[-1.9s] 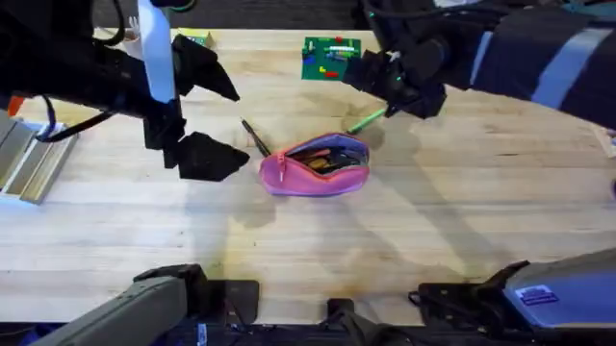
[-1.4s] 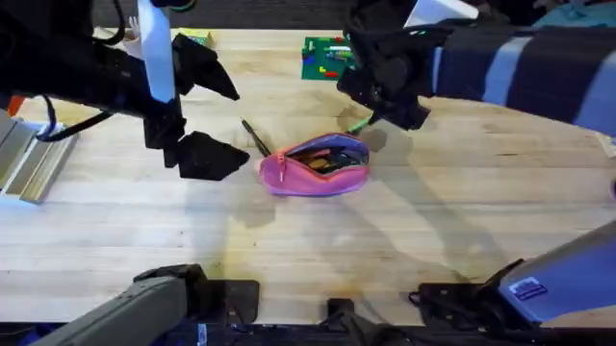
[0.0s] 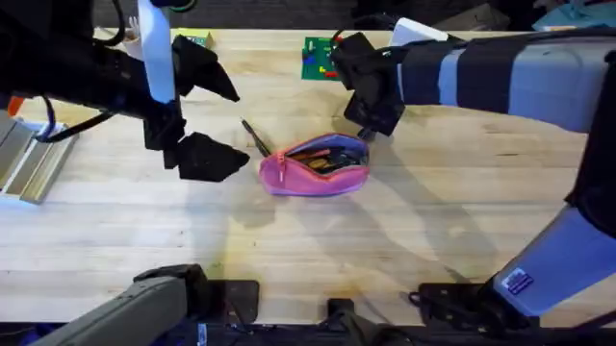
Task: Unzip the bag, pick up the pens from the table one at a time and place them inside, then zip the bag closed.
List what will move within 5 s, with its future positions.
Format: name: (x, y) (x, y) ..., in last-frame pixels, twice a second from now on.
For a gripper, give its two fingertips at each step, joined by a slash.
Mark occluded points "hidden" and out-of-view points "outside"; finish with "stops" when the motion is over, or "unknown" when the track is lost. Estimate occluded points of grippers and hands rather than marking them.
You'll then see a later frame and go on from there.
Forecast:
green pen: hidden (377, 99) (393, 90) (397, 101) (403, 106) (402, 111) (397, 136) (348, 153) hidden hidden hidden
robot's right gripper: (370, 121)/(370, 121) (374, 104)/(374, 104) (391, 86)/(391, 86) (391, 95)/(391, 95) (392, 93)/(392, 93) (391, 101)/(391, 101) (384, 134)/(384, 134) (343, 153)/(343, 153) (318, 155)/(318, 155) (303, 164)/(303, 163) (308, 186)/(298, 142)

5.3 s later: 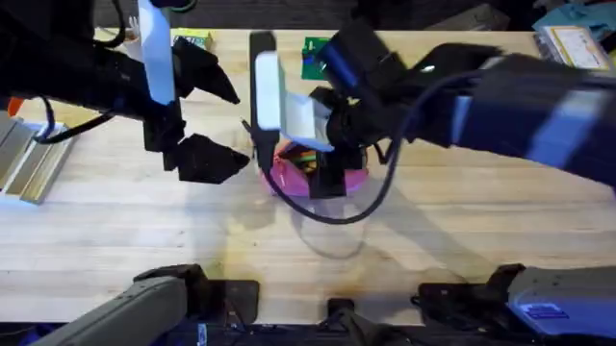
black pen: (257, 139) (257, 139) (257, 139) (257, 139) (257, 139) (257, 139) (257, 139) (257, 139) (258, 139) (265, 117) (274, 89)
robot's left gripper: (237, 100)/(249, 154) (234, 102)/(246, 155) (215, 74)/(249, 110) (201, 71)/(246, 67) (223, 105)/(266, 85) (222, 122)/(263, 101) (232, 140)/(268, 121) (237, 145)/(270, 125) (255, 134)/(255, 134) (256, 129)/(257, 129) (278, 79)/(279, 79)
robot's right gripper: (304, 180)/(302, 132) (302, 153)/(322, 93) (314, 156)/(343, 102) (333, 149)/(367, 90) (338, 152)/(372, 92) (338, 152)/(372, 92) (338, 152)/(372, 92) (338, 152)/(373, 92) (341, 148)/(377, 89) (341, 147)/(378, 88) (346, 156)/(381, 98)

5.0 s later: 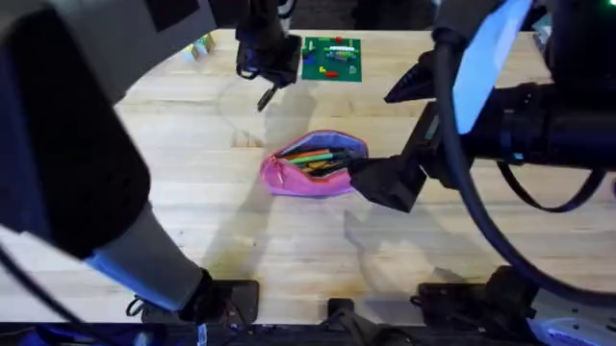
black pen: (274, 89) (312, 105) (350, 121) (349, 146) (337, 159) (330, 162) stops
robot's left gripper: (278, 79)/(279, 79) (321, 72)/(321, 72) (361, 105)/(361, 105) (370, 143)/(370, 143) (339, 154)/(339, 154) (318, 158)/(323, 164) (306, 144)/(333, 178) (292, 115)/(327, 153) (262, 120)/(299, 160) (227, 115)/(270, 150) (222, 112)/(255, 157)
robot's right gripper: (346, 156)/(381, 98) (346, 156)/(381, 98) (385, 176)/(423, 109) (392, 181)/(429, 115) stops

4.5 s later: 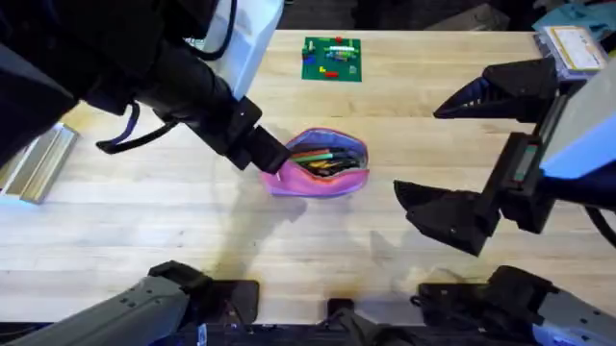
robot's left gripper: (227, 115)/(270, 150) (222, 112)/(255, 157) (216, 149)/(227, 196) (226, 136)/(233, 185) (243, 149)/(244, 194) (249, 152)/(248, 196) stops
robot's right gripper: (392, 179)/(431, 113) (392, 179)/(431, 113) (392, 179)/(431, 113) (392, 179)/(430, 113) (390, 175)/(432, 117) (366, 174)/(409, 132) (308, 204)/(350, 167) (279, 194)/(333, 162) (254, 187)/(309, 162) (241, 187)/(295, 166) (234, 186)/(286, 169)

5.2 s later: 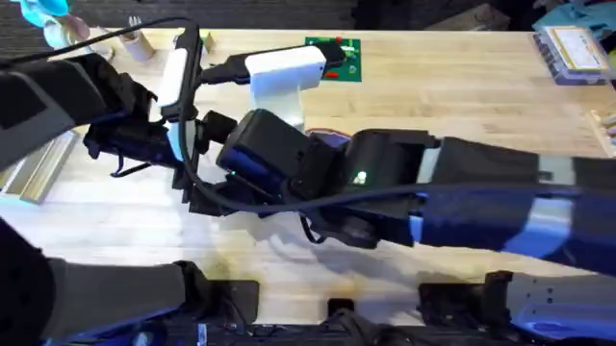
robot's left gripper: (249, 152)/(248, 196) (249, 152)/(248, 195) (249, 151)/(248, 195) (249, 151)/(248, 195) (250, 150)/(250, 194) (255, 139)/(257, 183) (274, 144)/(274, 183) (275, 159)/(275, 159) stops
robot's right gripper: (236, 183)/(286, 167) (238, 172)/(285, 159) (274, 158)/(277, 157) (277, 155)/(278, 155) (276, 148)/(276, 148) (276, 148)/(276, 148) (276, 149)/(276, 148) (275, 149)/(275, 149) (297, 148)/(297, 148) (328, 139)/(328, 139) (364, 129)/(364, 129)

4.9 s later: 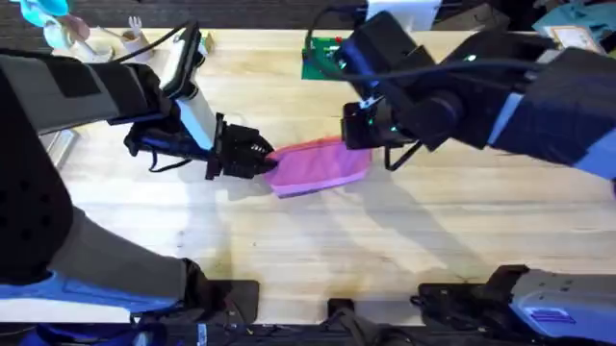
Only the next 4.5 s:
robot's left gripper: (275, 159)/(275, 159) (277, 159)/(277, 159) (278, 158)/(278, 159) (278, 159)/(278, 159) (275, 160)/(275, 160) (275, 160)/(275, 160) (275, 141)/(277, 180) (269, 133)/(269, 171) (236, 100)/(251, 127) (204, 93)/(236, 114)
robot's right gripper: (357, 131)/(358, 131) (378, 131)/(378, 131) (386, 146)/(387, 146) (390, 149)/(390, 149) (407, 109)/(460, 113) (422, 115)/(479, 116) (422, 119)/(479, 117) (412, 128)/(466, 117) stops

